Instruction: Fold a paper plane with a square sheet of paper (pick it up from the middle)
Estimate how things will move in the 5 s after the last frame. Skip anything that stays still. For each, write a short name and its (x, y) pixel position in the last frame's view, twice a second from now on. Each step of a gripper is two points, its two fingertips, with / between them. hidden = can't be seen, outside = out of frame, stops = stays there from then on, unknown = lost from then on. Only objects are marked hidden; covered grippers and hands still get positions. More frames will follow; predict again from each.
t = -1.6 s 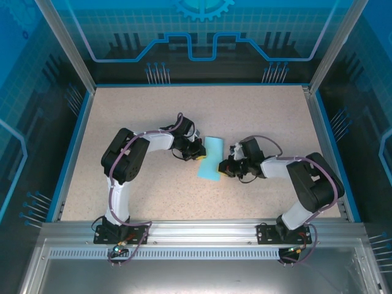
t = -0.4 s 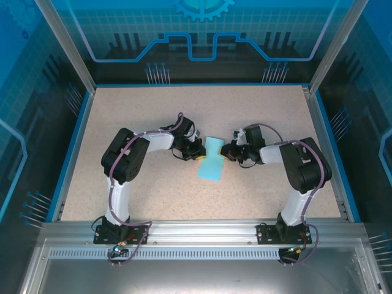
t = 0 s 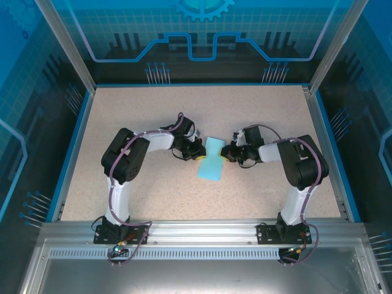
robot's right gripper: (220, 155)/(220, 155) (221, 151)/(221, 152) (221, 148)/(221, 148) (221, 148)/(221, 148) (222, 143)/(222, 143) (223, 142)/(223, 142) (225, 142)/(225, 142) (226, 140)/(226, 140) (221, 156)/(221, 157) (215, 175)/(216, 175) (217, 179)/(218, 179)

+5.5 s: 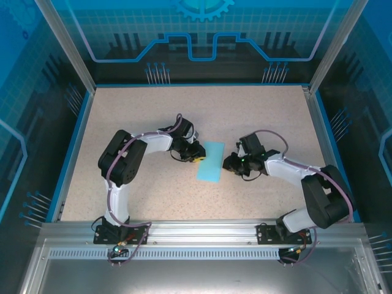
robot's left gripper: (202, 159)/(205, 158) (191, 151)/(197, 146) (192, 154)/(199, 149) (195, 156)/(202, 151) (197, 158)/(204, 153) (198, 158)/(205, 153) (199, 159)/(206, 155) (200, 160)/(207, 156) (196, 162)/(204, 157) (194, 173)/(202, 167) (197, 173)/(205, 167)
robot's right gripper: (224, 167)/(227, 169) (220, 157)/(225, 159) stops

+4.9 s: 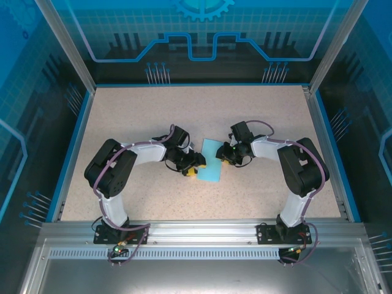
robot's left gripper: (197, 173)/(205, 167) (198, 171)/(206, 166) (202, 166)/(208, 162) (205, 159)/(209, 156) (206, 157)/(209, 154) (206, 157)/(209, 154) (206, 157)/(209, 154) (206, 158)/(209, 155) (205, 158)/(209, 154) (196, 153)/(204, 147) (194, 155)/(202, 150)
robot's right gripper: (218, 158)/(222, 160) (218, 158)/(222, 160) (219, 153)/(225, 156) (223, 162)/(229, 165) (207, 173)/(219, 169) (195, 178)/(208, 169) (199, 177)/(209, 171) (204, 174)/(209, 170) (209, 171)/(209, 171) (216, 168)/(216, 168) (218, 165)/(219, 165)

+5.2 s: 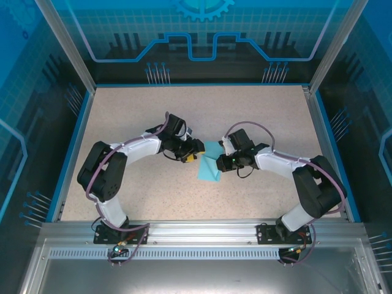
robot's left gripper: (196, 158)/(204, 153) (198, 160)/(206, 156) (200, 162)/(208, 157) (201, 162)/(207, 159) (202, 161)/(206, 159) (207, 161)/(208, 159) (210, 162)/(212, 161) stops

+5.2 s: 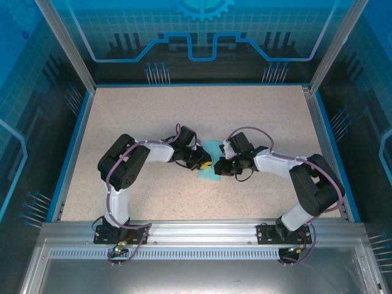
robot's right gripper: (215, 172)/(216, 172) (213, 175)/(214, 175) (214, 175)/(216, 176) (214, 175)/(215, 176) (216, 178)/(217, 179) (215, 177)/(217, 177) (217, 179)/(218, 180) (220, 180)/(222, 181) (214, 175)/(215, 175) (215, 178)/(216, 179) (215, 178)/(216, 179)

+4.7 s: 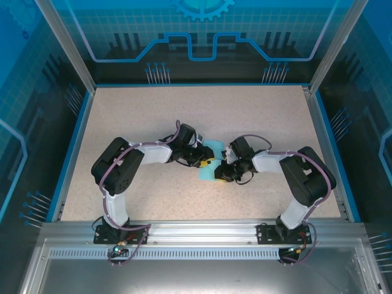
robot's left gripper: (210, 163)/(214, 159) (213, 167)/(217, 164) (211, 166)/(214, 163) (208, 163)/(211, 160) (205, 161)/(209, 159) (203, 160)/(207, 158) (193, 154)/(198, 152) (207, 158)/(211, 157) (206, 162)/(209, 160) stops
robot's right gripper: (215, 178)/(216, 179) (215, 178)/(216, 179) (216, 178)/(216, 178) (216, 178)/(216, 178) (216, 178)/(216, 178) (216, 178)/(216, 178) (216, 178)/(216, 178) (216, 178)/(216, 178) (217, 177)/(217, 177) (209, 167)/(210, 167) (210, 170)/(210, 170)

